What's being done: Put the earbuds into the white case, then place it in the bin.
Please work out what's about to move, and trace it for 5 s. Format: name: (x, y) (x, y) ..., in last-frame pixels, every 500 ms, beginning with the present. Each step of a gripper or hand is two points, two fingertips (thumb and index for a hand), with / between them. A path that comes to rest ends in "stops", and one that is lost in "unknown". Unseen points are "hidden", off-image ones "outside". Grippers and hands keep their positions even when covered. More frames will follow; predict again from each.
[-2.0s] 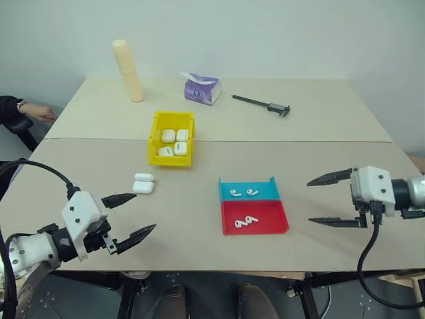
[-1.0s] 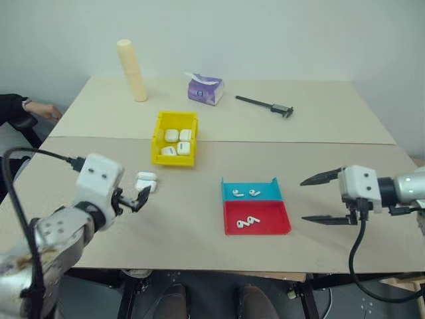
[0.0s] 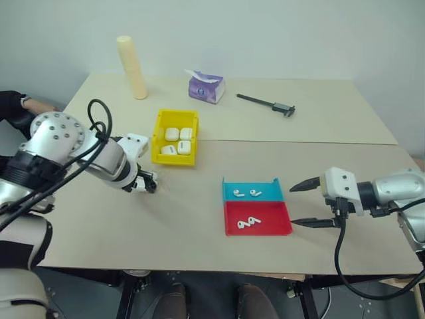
white earbud charging case: (145, 183) (145, 183) (146, 183) (150, 180) (165, 172) (179, 164) (189, 174) (194, 185) (192, 195) stops
left gripper: (129, 183)/(155, 188) (133, 188)/(152, 193) (136, 187)/(156, 190) (140, 184)/(161, 187) (155, 173)/(177, 180) (169, 162)/(192, 173) (179, 170)/(202, 184) (184, 181)/(208, 195) (183, 191)/(206, 205) stops
right gripper: (289, 191)/(290, 221) (289, 197)/(291, 227) (291, 198)/(292, 229) (292, 198)/(293, 229) (288, 193)/(292, 226) (283, 188)/(291, 223) (268, 195)/(278, 228) (264, 202)/(275, 228) (254, 209)/(262, 229) (250, 211)/(256, 227) (249, 214)/(253, 226)
human hand: (53, 115)/(60, 113) (55, 120)/(62, 117) (53, 123)/(60, 120) (50, 125)/(57, 122) (42, 125)/(49, 123) (35, 125)/(42, 124) (26, 127)/(33, 127) (25, 128)/(32, 128) stops

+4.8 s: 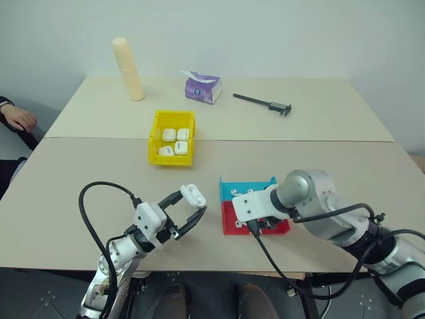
white earbud charging case: (193, 197) (194, 197) (195, 197) (197, 195) (202, 191) (206, 188) (213, 188) (218, 190) (219, 190) (219, 190) (200, 206)
white earbud: hidden hidden hidden hidden hidden (254, 164) (242, 158) (226, 166) (222, 173) (222, 178) (202, 198)
left gripper: (185, 191)/(207, 207) (185, 192)/(207, 207) (186, 192)/(208, 207) (188, 191)/(210, 206) (193, 187)/(215, 204) (198, 183)/(220, 202) (205, 182)/(226, 205) (210, 183)/(232, 210) (210, 183)/(233, 209) (211, 183)/(232, 208) (193, 199)/(211, 222)
right gripper: (249, 213)/(254, 226) (249, 214)/(253, 225) (250, 216)/(252, 224) (250, 208)/(251, 214) (251, 185)/(251, 194) (253, 163)/(250, 174) (239, 151)/(237, 164) (222, 160)/(221, 174) (218, 166)/(217, 179) (221, 165)/(221, 188) (235, 164)/(237, 187)

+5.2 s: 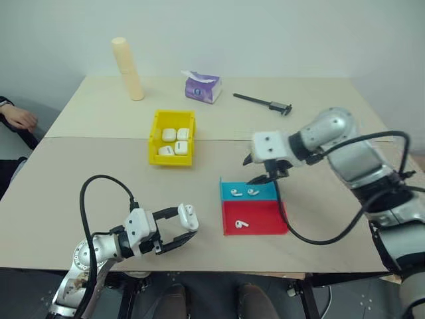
white earbud charging case: (188, 217) (193, 216) (198, 215) (197, 215) (197, 215) (198, 211) (200, 205) (202, 199) (211, 185) (222, 178) (227, 174)
white earbud: (190, 209) (194, 208) (197, 206) (197, 207) (197, 207) (198, 203) (200, 197) (202, 190) (213, 176) (224, 168) (230, 165)
white earbud: (253, 193) (253, 193) (253, 193) hidden hidden hidden hidden (244, 174) (242, 169) (236, 171) (232, 173)
left gripper: (182, 210)/(197, 231) (187, 209)/(203, 229) (190, 207)/(208, 228) (189, 208)/(207, 229) (190, 209)/(207, 229) (191, 205)/(208, 225) (193, 198)/(211, 218) (194, 191)/(213, 212) (204, 178)/(224, 200) (214, 171)/(235, 194) (219, 169)/(240, 193)
right gripper: (243, 165)/(246, 183) (244, 176)/(250, 191) (244, 185)/(253, 197) (247, 188)/(252, 195) (248, 189)/(252, 195) (247, 185)/(250, 191) (246, 178)/(248, 186) (244, 172)/(246, 180) (242, 164)/(241, 174) (236, 165)/(232, 177) (233, 167)/(227, 179)
human hand: (25, 128)/(32, 130) (23, 129)/(30, 130) (21, 130)/(28, 130) (22, 128)/(28, 128) (21, 125)/(27, 127) (24, 123)/(32, 125) (29, 120)/(38, 124) (34, 118)/(44, 122) stops

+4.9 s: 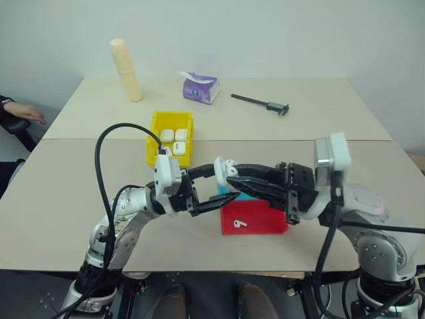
white earbud charging case: (227, 174) (227, 175) (228, 175) (228, 175) (231, 174) (233, 172) (235, 171) (202, 134) (168, 97) (177, 135) (178, 142)
left gripper: (218, 169)/(240, 193) (219, 169)/(241, 193) (219, 169)/(241, 194) (220, 169)/(242, 193) (223, 167)/(243, 191) (226, 165)/(244, 190) (229, 164)/(244, 187) (193, 131)/(212, 145) (157, 97)/(179, 102) (154, 116)/(181, 119) (148, 136)/(174, 152)
right gripper: (232, 167)/(226, 179) (236, 169)/(230, 181) (239, 171)/(235, 184) (242, 172)/(239, 185) (234, 174)/(231, 184) (225, 176)/(223, 183) (220, 175)/(219, 179) (236, 164)/(236, 168) (252, 154)/(252, 157) (252, 157)/(252, 160) (278, 173)/(278, 176)

